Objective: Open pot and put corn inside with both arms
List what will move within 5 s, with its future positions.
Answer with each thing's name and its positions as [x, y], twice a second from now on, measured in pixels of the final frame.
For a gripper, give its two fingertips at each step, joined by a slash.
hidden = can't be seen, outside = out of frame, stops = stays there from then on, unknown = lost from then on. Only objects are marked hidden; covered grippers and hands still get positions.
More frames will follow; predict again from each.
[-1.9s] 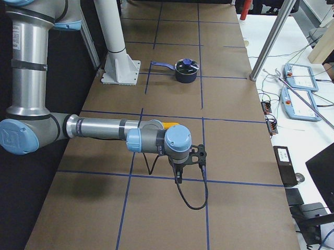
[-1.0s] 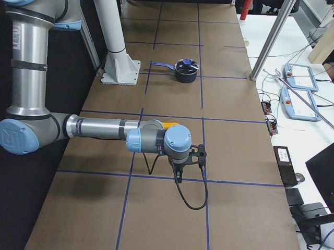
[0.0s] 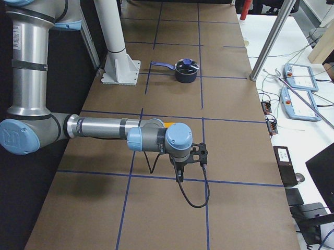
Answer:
robot's left gripper: outside outside/[185, 1] [186, 6]/[185, 10] [186, 16]/[185, 21] [184, 32]/[184, 38] [187, 47]/[187, 53] [189, 55]/[189, 61] [188, 58]/[188, 65] [187, 60]/[187, 67] [185, 61]/[185, 68] [185, 63]/[185, 67]

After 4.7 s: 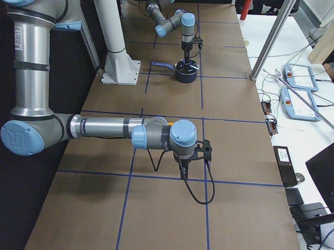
glass lid with blue knob: [187, 66] [187, 63] [186, 61] [189, 54] [188, 50] [187, 46] [185, 43] [185, 46] [184, 48] [184, 50] [184, 51]
robot's left gripper: [185, 61]/[185, 68] [185, 62]/[185, 67] [185, 58]/[184, 63] [187, 52]/[188, 56] [187, 45]/[187, 49] [185, 39]/[184, 44] [183, 39]/[183, 44] [184, 44]/[184, 48] [183, 45]/[183, 49] [183, 48]/[182, 52] [183, 48]/[182, 53]
robot's right gripper: [183, 155]/[184, 174] [184, 155]/[185, 174] [184, 154]/[186, 173] [191, 149]/[192, 168] [193, 135]/[193, 153] [195, 123]/[193, 140] [191, 112]/[188, 127] [185, 108]/[183, 121] [181, 108]/[179, 120] [178, 110]/[176, 122] [176, 113]/[174, 125]

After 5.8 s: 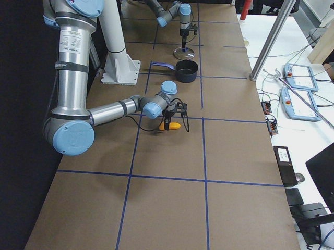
yellow corn cob: [169, 126] [170, 124] [170, 123] [171, 121] [180, 102] [184, 85] [188, 68] [188, 64] [188, 63] [187, 67] [186, 71]
robot's left gripper: [182, 47]/[182, 52] [183, 46]/[182, 52] [183, 46]/[182, 52] [183, 44]/[182, 49] [185, 36]/[185, 41] [188, 30]/[189, 34] [192, 18]/[192, 23] [192, 7]/[190, 12] [189, 2]/[187, 6] outside/[182, 4] outside/[180, 2]
robot's right gripper: [169, 118]/[167, 130] [168, 119]/[166, 131] [167, 122]/[166, 130] [168, 119]/[168, 124] [176, 102]/[176, 107] [185, 78]/[185, 82] [186, 65]/[186, 70] [185, 61]/[184, 65] [187, 59]/[186, 64] [188, 53]/[186, 63] [191, 59]/[190, 69]

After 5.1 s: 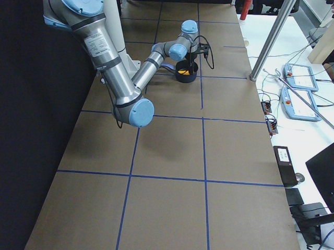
robot's right gripper: [192, 64]/[192, 75] [197, 91]/[200, 102] [196, 112]/[200, 126] [192, 137]/[197, 153] [186, 160]/[188, 179] [179, 164]/[180, 183] [179, 166]/[179, 186] [180, 166]/[179, 186] stops

